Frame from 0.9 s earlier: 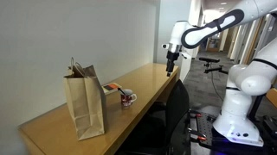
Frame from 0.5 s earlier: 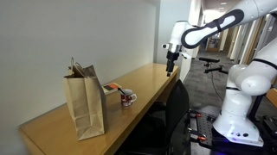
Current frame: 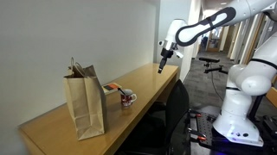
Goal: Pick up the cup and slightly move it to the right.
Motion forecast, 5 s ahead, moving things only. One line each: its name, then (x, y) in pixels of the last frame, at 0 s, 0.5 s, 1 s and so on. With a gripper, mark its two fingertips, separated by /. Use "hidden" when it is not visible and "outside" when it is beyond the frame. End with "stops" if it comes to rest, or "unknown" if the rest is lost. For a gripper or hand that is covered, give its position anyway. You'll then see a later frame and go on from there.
red and white mug: (127, 98) (127, 98) (127, 98) (127, 98) (129, 96) (135, 92) (140, 88) (143, 88) stops
black marker: (124, 94) (124, 94) (124, 94) (124, 94) (126, 92) (132, 88) (138, 84) (141, 84) stops
gripper: (161, 69)/(159, 73) (146, 76)/(141, 79) (133, 84)/(127, 87) (131, 90)/(126, 92) (128, 92)/(126, 93) (129, 89)/(129, 90) (140, 82)/(140, 82) (146, 84)/(146, 84) (146, 83)/(144, 84) (145, 74)/(142, 77) (147, 68)/(143, 72)

